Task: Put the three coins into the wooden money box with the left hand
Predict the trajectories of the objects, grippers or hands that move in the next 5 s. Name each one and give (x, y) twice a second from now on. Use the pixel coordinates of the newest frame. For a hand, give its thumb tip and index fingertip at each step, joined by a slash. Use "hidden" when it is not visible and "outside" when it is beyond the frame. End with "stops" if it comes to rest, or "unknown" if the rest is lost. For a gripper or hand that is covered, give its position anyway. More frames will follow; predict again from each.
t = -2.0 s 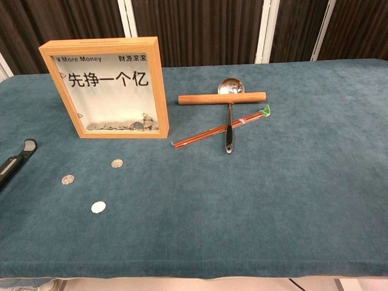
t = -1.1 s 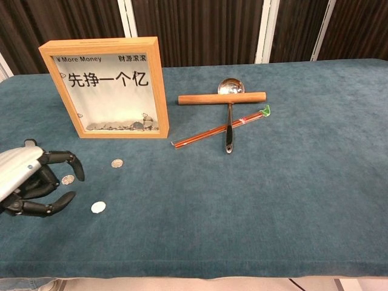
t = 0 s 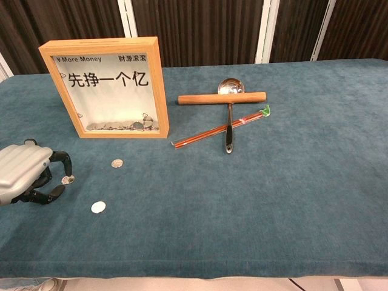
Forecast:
left robot hand: (64, 186)/(69, 176) (63, 186)/(67, 176) (63, 186)/(67, 178) (64, 186)/(69, 178) (65, 186)/(70, 178) (66, 186)/(72, 178) (66, 185)/(72, 178) (67, 185)/(72, 178) (67, 184)/(70, 178) (65, 180)/(67, 177) (65, 178)/(65, 175)

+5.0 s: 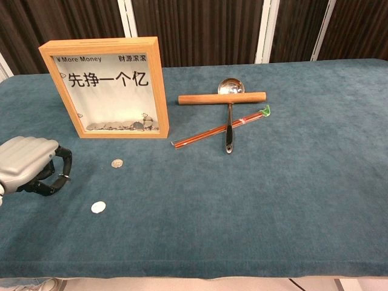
silver coin: (64, 177) (54, 87) (76, 27) (101, 32) (99, 39) hidden hidden hidden hidden hidden hidden
left robot hand: (65, 178)/(65, 175) (52, 87)/(53, 83) (74, 27)/(75, 23) (101, 32)/(101, 27) (100, 38)/(101, 33) (102, 33)/(113, 16) (115, 105)/(124, 92) (123, 154)/(130, 143) (122, 168)/(127, 158) (117, 169)/(122, 161) (114, 169)/(119, 161)

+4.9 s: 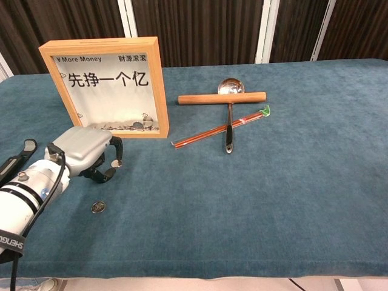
silver coin: (117, 163) (117, 163) (116, 161) (115, 162) (116, 163) (114, 150) (94, 76) (97, 40) (101, 37) hidden hidden
left robot hand: (115, 169)/(119, 161) (114, 169)/(119, 162) (113, 169)/(118, 160) (114, 164)/(116, 159) (115, 163)/(116, 160) (113, 151)/(113, 148) (91, 77)/(92, 72) (95, 40)/(96, 35) (99, 37)/(100, 32) (96, 39)/(104, 31) (104, 45)/(113, 24)

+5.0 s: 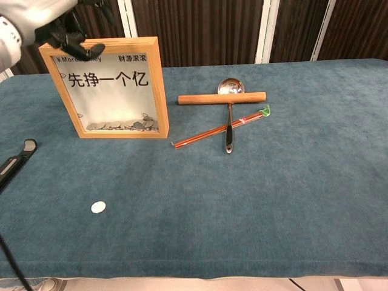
silver coin: (98, 207) (98, 207) (98, 207) (98, 207) (98, 207) (98, 207) (96, 208) (90, 209) (89, 209) (89, 210) (89, 201)
left robot hand: (104, 45)/(113, 24) (102, 187)/(116, 169) (102, 207)/(112, 194) (98, 214)/(106, 203) (93, 214)/(103, 207) (94, 214)/(102, 208) (94, 213)/(100, 208) (92, 212)/(94, 209) (91, 212)/(92, 208) (90, 211)/(92, 208) (90, 202)/(92, 199)

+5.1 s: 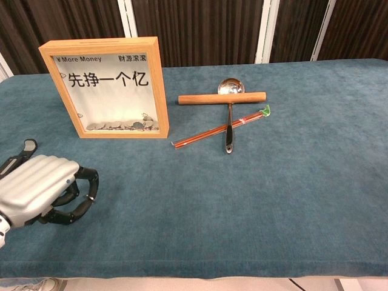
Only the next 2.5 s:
silver coin: (89, 198) (72, 62) hidden (98, 22) (97, 31) (99, 37)
left robot hand: (90, 200)/(92, 196) (71, 64)/(73, 58) outside (97, 23)/(99, 18) (97, 31)/(98, 26) (97, 36)/(101, 32)

